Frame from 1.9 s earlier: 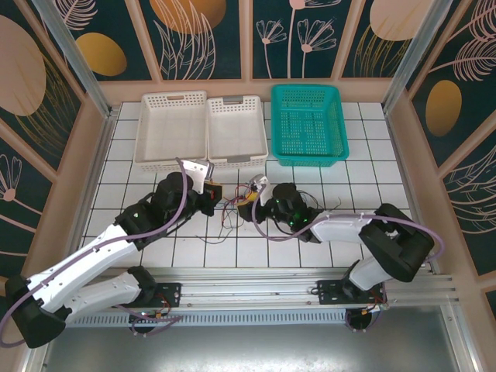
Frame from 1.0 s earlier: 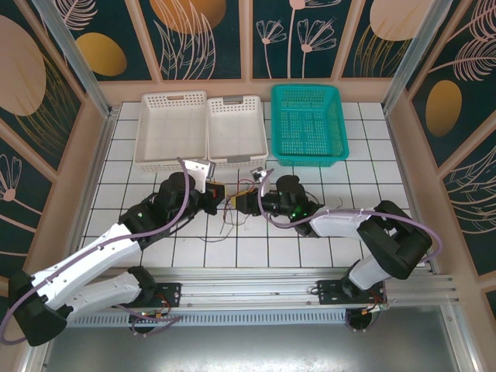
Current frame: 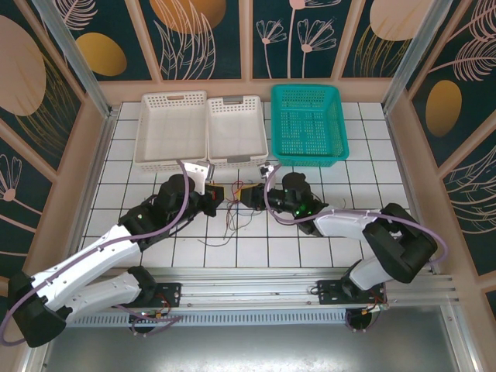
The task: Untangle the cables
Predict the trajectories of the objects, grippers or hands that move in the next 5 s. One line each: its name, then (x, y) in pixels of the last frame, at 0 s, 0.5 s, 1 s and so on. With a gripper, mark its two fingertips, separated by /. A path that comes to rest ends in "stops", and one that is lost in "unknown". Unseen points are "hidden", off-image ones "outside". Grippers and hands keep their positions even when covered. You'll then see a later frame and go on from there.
red cable: (239, 192) (239, 192) (236, 192) (245, 188) (222, 191) (235, 191) (239, 190) (241, 190) (241, 191) (244, 186) (248, 184)
red cable: (254, 202) (254, 202) (253, 202) (270, 195) (235, 198) (243, 198) (249, 198) (252, 198) (251, 197) (241, 191) (247, 193)
tangle of blue, black and red cables: (261, 208) (260, 208) (259, 208) (273, 202) (250, 206) (257, 207) (260, 205) (263, 205) (262, 204) (253, 199) (257, 197)
robot's left gripper: (223, 188)/(223, 188) (224, 189)/(224, 189) (221, 191)/(221, 191) (212, 192)/(212, 192) (191, 187)/(191, 187) (209, 186)/(209, 186) (218, 183)/(218, 183) (221, 181)/(221, 181) (215, 183)/(215, 183) (199, 182)/(199, 182) (196, 179)/(196, 179)
robot's right gripper: (237, 191)/(241, 190) (229, 196)/(234, 194) (231, 192)/(231, 192) (271, 172)/(271, 172) (317, 160)/(317, 160) (254, 194)/(260, 191) (236, 209)/(247, 206) (240, 195)/(245, 194) (256, 184)/(256, 184) (293, 171)/(294, 171) (304, 168)/(304, 168)

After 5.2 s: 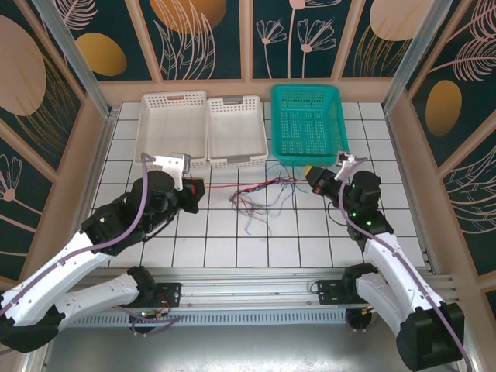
red cable: (252, 184) (230, 185) (238, 183) (245, 183) (245, 184) (234, 183) (197, 173) (133, 148) (157, 137) (176, 130) (170, 125)
red cable: (260, 191) (242, 198) (241, 200) (243, 201) (248, 203) (259, 202) (277, 200) (290, 198) (291, 196) (293, 193) (293, 183)
tangle of blue, black and red cables: (267, 195) (250, 207) (250, 205) (251, 205) (255, 207) (263, 209) (276, 207) (287, 206) (289, 203) (291, 200) (291, 195)
robot's left gripper: (199, 179)/(199, 179) (190, 181)/(190, 181) (210, 187)/(210, 187) (220, 186)/(220, 186) (221, 189)/(221, 189) (196, 181)/(196, 181) (160, 167)/(160, 167) (117, 150)/(117, 150) (135, 134)/(135, 134) (149, 113)/(149, 113) (151, 106)/(151, 106)
robot's right gripper: (309, 168)/(309, 168) (321, 171)/(328, 174) (278, 189)/(287, 189) (250, 205)/(261, 205) (252, 195)/(253, 195) (280, 198)/(280, 198) (302, 193)/(302, 193) (312, 201)/(313, 201) (307, 193)/(307, 193) (306, 189)/(306, 189) (305, 179)/(305, 179)

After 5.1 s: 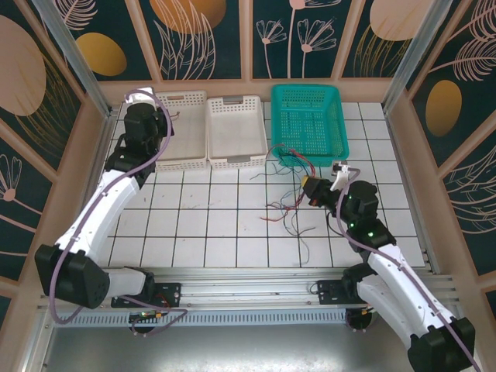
red cable: (169, 124) (171, 127) (176, 128) stops
red cable: (292, 181) (288, 168) (284, 170) (282, 171) (282, 171) (281, 172) (274, 176) (262, 186) (254, 193) (251, 194) (246, 196)
tangle of blue, black and red cables: (291, 194) (288, 181) (285, 183) (284, 184) (284, 184) (283, 184) (276, 187) (262, 196) (254, 204) (251, 206) (246, 208)
robot's left gripper: (154, 109)/(154, 109) (170, 127)/(170, 127) (178, 146)/(178, 146) (179, 147)/(179, 147) (177, 147)/(182, 145) (168, 142)/(184, 137) (168, 134)/(185, 124) (201, 163)/(215, 157) (209, 178)/(218, 178) (214, 181)/(218, 183) (216, 183)/(216, 183)
robot's right gripper: (304, 178)/(304, 178) (302, 167)/(302, 167) (297, 169)/(298, 169) (296, 170)/(296, 170) (296, 170)/(296, 170) (295, 170)/(295, 170) (289, 172)/(289, 172) (273, 180)/(273, 180) (264, 188)/(265, 188) (262, 190)/(262, 190) (261, 190)/(261, 190)

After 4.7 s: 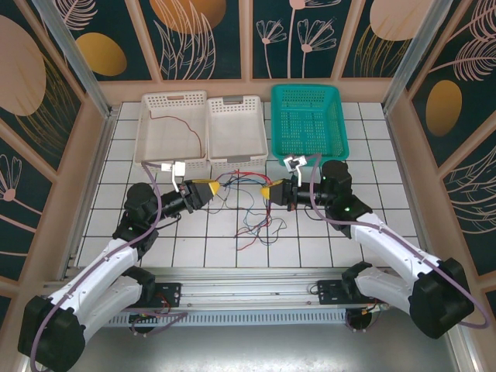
red cable: (250, 195) (243, 196) (237, 198) (232, 196) (226, 189) (219, 181) (204, 154) (201, 129) (186, 109) (150, 109) (182, 109)
tangle of blue, black and red cables: (250, 207) (243, 208) (237, 209) (231, 210) (229, 211) (230, 212) (235, 209) (256, 198) (261, 195) stops
robot's left gripper: (215, 182)/(218, 184) (216, 183)/(216, 183) (207, 178)/(207, 178) (203, 174)/(203, 174) (196, 164)/(196, 164) (189, 154)/(189, 154) (169, 127)/(169, 127) (155, 90)/(155, 90) (139, 76)/(139, 76) (130, 79)/(130, 79) (149, 72)/(149, 72)
robot's right gripper: (261, 190)/(261, 190) (261, 190)/(261, 190) (263, 186)/(270, 185) (248, 201)/(255, 198) (243, 212)/(249, 209) (243, 209)/(243, 209) (254, 208)/(254, 208) (280, 203)/(280, 203) (292, 203)/(292, 203) (293, 199)/(293, 199) (291, 199)/(291, 199)

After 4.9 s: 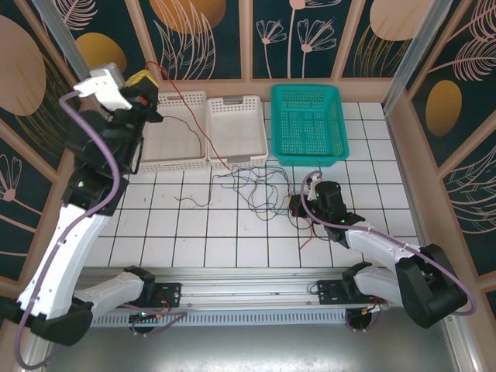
red cable: (186, 109) (155, 105) (171, 126) (172, 133) (170, 138) stops
tangle of blue, black and red cables: (262, 196) (262, 196) (261, 197) (260, 198) (258, 199) (256, 200) (251, 201) (249, 204) (247, 205) stops
robot's left gripper: (145, 72)/(145, 72) (146, 72)/(146, 72) (154, 95)/(154, 95) (173, 133)/(173, 133) (179, 146)/(179, 146) (175, 145)/(185, 141) (167, 126)/(184, 116) (209, 177)/(225, 170) (216, 191)/(229, 187) (220, 196)/(231, 194) (215, 198)/(229, 198)
robot's right gripper: (291, 199)/(291, 199) (290, 199)/(290, 199) (288, 201)/(288, 201) (287, 202)/(287, 202) (285, 204)/(285, 204) (283, 206)/(283, 206) (279, 206)/(279, 206) (269, 208)/(269, 208) (267, 207)/(267, 207) (264, 208)/(264, 208) (263, 210)/(263, 210)

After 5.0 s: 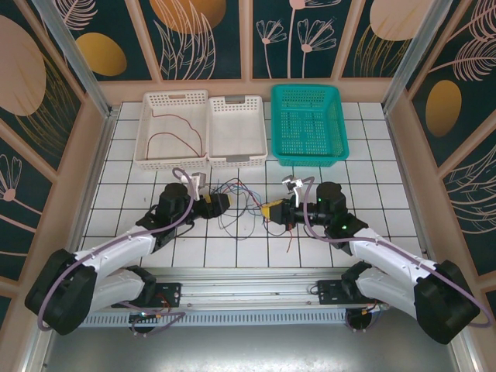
tangle of blue, black and red cables: (244, 208) (243, 208) (243, 207) (243, 203) (244, 199) (245, 196) (248, 197) (252, 200) (255, 204) (254, 205) (253, 208)
robot's left gripper: (216, 198)/(230, 198) (215, 196)/(226, 197) (222, 196)/(222, 196) (219, 194)/(219, 194) (221, 188)/(221, 188) (224, 186)/(224, 186) (230, 188)/(230, 188) (240, 199)/(240, 199) (237, 197)/(243, 198) (235, 194)/(243, 197) (239, 197)/(244, 199)
robot's right gripper: (263, 209)/(263, 209) (262, 211)/(262, 211) (263, 209)/(263, 209) (272, 199)/(277, 198) (259, 201)/(263, 199) (243, 201)/(247, 199) (239, 189)/(244, 187) (236, 182)/(240, 182) (240, 178)/(240, 178) (240, 181)/(240, 181) (238, 183)/(238, 183)

